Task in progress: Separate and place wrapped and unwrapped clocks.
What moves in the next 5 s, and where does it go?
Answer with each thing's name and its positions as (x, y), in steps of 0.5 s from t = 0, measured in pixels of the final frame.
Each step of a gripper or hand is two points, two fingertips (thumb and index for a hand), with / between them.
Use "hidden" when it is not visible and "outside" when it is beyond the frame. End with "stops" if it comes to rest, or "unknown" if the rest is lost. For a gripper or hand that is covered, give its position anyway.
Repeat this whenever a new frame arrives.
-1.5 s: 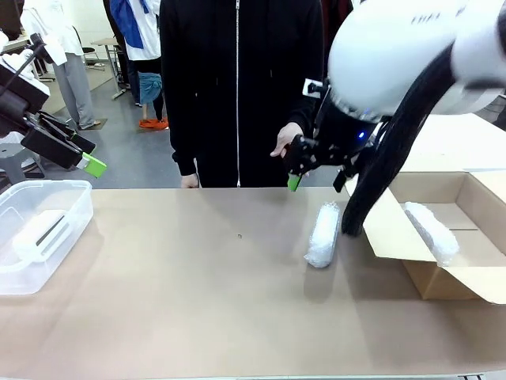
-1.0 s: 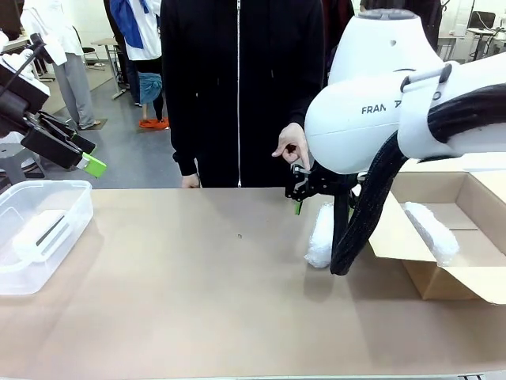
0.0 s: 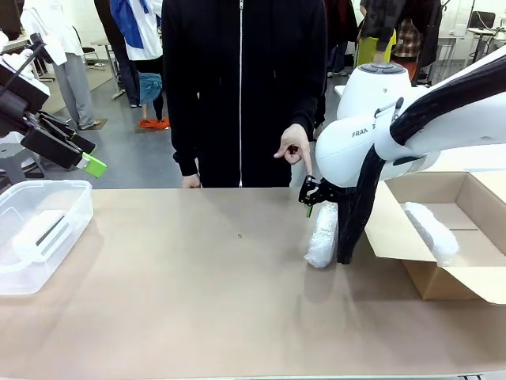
bubble-wrapped clock: (323, 235) (323, 235) (323, 235) (323, 235) (323, 235) (321, 229) (317, 198) (319, 164) (322, 156) stops
hand on the right: (274, 156)/(311, 176) (274, 156)/(310, 176) (274, 156)/(310, 176) (274, 156)/(310, 177) (273, 155)/(309, 176) (277, 95)/(281, 108) (284, 143)/(285, 152) (289, 190)/(293, 199) stops
robot's right gripper: (349, 224)/(312, 215) (346, 232)/(310, 224) (343, 235)/(308, 226) (339, 235)/(313, 228) (329, 234)/(322, 232) (335, 230)/(315, 224) (327, 188)/(303, 184) (334, 148)/(306, 147) stops

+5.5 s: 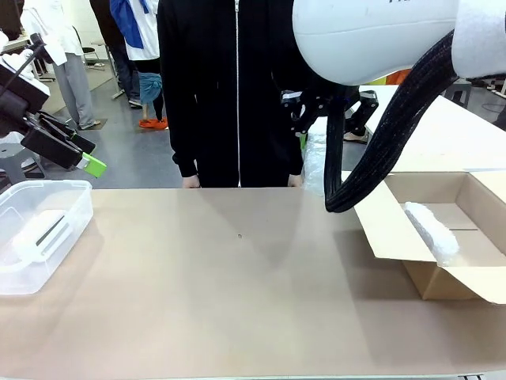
bubble-wrapped clock: (321, 156) (444, 135) (469, 156) (469, 188) (470, 206) (470, 216) (467, 225) (466, 230) stops
robot's right gripper: (340, 143)/(312, 142) (472, 120)/(442, 116) (495, 184)/(468, 180) (484, 196)/(459, 193) (497, 197)/(471, 194) (490, 209)/(466, 207) (483, 216)/(457, 213) (493, 210)/(451, 206) (504, 197)/(461, 195) outside/(475, 175) outside/(480, 166)

